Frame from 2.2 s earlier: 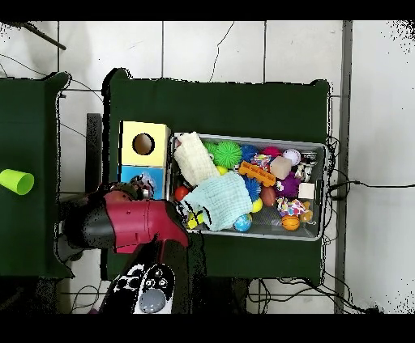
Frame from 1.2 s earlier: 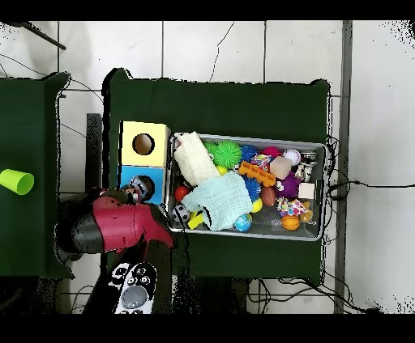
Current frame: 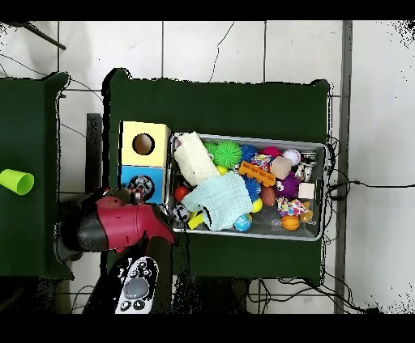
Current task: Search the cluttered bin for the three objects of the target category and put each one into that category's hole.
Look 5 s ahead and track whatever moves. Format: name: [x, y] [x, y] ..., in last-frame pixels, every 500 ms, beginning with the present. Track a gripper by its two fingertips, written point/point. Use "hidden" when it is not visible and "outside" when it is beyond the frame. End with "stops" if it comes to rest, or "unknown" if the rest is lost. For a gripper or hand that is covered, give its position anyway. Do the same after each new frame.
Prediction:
gripper: [129, 184]/[142, 184] [128, 183]/[141, 184] [127, 190]/[141, 190] [125, 190]/[139, 190] [140, 181]/[155, 183] [172, 172]/[186, 176] [183, 177]/[197, 180] [182, 187]/[196, 189] [188, 193]/[202, 195] [195, 199]/[208, 199] [196, 202]/[209, 202]

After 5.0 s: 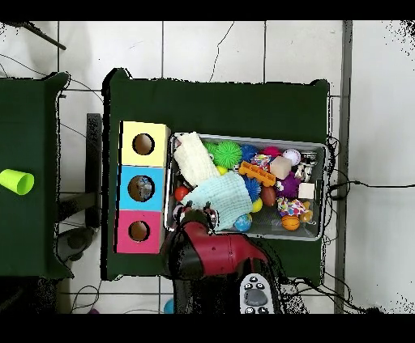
light blue cloth: [221, 199] [221, 199] [221, 199] [221, 200] [220, 201] [219, 202] [220, 201] [223, 200] [227, 199] [231, 199] [238, 198]
gripper: [196, 202]/[209, 202] [205, 202]/[218, 203] [206, 203]/[219, 203] [199, 207]/[212, 207] [198, 213]/[210, 212] [200, 214]/[211, 213] [203, 209]/[215, 209] [221, 206]/[226, 206] [227, 202]/[227, 202] [240, 202]/[240, 202] [257, 201]/[257, 201]

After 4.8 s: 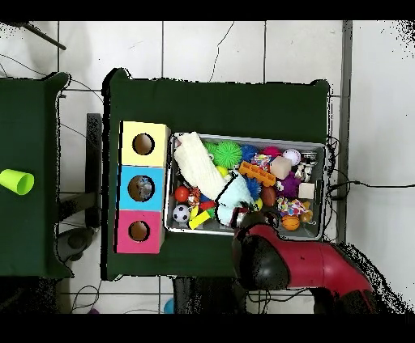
light blue cloth: [235, 199] [244, 196] [252, 194] [260, 194] [269, 198] [277, 200] [278, 198] stops
gripper: [251, 202]/[251, 202] [263, 196]/[263, 196] [267, 194]/[267, 194] [275, 194]/[275, 194] [285, 198]/[285, 198] [292, 199]/[292, 199] [300, 196]/[303, 196] [297, 193]/[312, 191] [288, 193]/[303, 189] [242, 191]/[256, 184] [223, 190]/[238, 183]

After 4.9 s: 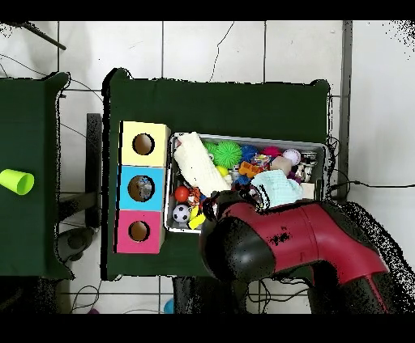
gripper: [224, 190]/[239, 183] [228, 191]/[243, 185] [230, 192]/[246, 187] [219, 175]/[235, 169] [207, 158]/[223, 153] [211, 147]/[226, 143] [221, 149]/[235, 145] [225, 155]/[239, 152] [226, 156]/[241, 153] [227, 153]/[241, 150] [226, 149]/[240, 146]

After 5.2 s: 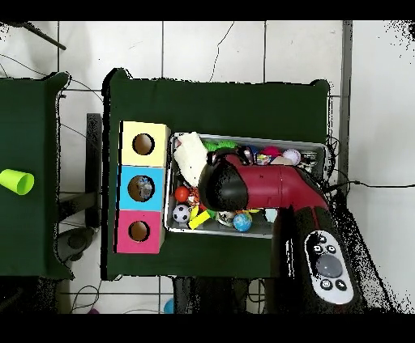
gripper: [225, 148]/[239, 145] [217, 145]/[231, 142] [214, 144]/[228, 141] [219, 142]/[233, 139] [222, 147]/[236, 145] [221, 149]/[234, 147] [221, 150]/[235, 148] [223, 152]/[236, 150] [215, 156]/[228, 155] [210, 162]/[223, 161] [207, 166]/[220, 165]

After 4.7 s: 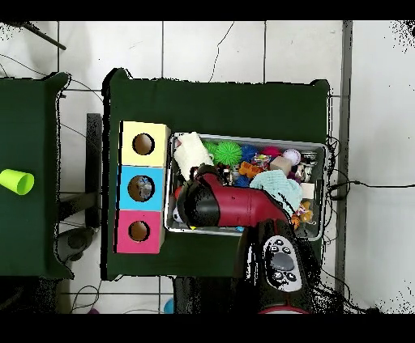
cream cloth: [201, 168] [201, 168] [201, 169] [201, 170] [201, 170] [207, 172] [217, 174] [247, 181] [252, 183] [257, 182] [268, 183]
gripper: [208, 164]/[221, 162] [206, 169]/[219, 168] [203, 172]/[215, 171] [204, 175]/[215, 174] [211, 176]/[211, 176] [212, 177]/[212, 177] [235, 187]/[235, 187] [263, 195]/[263, 195] [264, 191]/[264, 191] [267, 189]/[267, 189] [277, 189]/[277, 189]

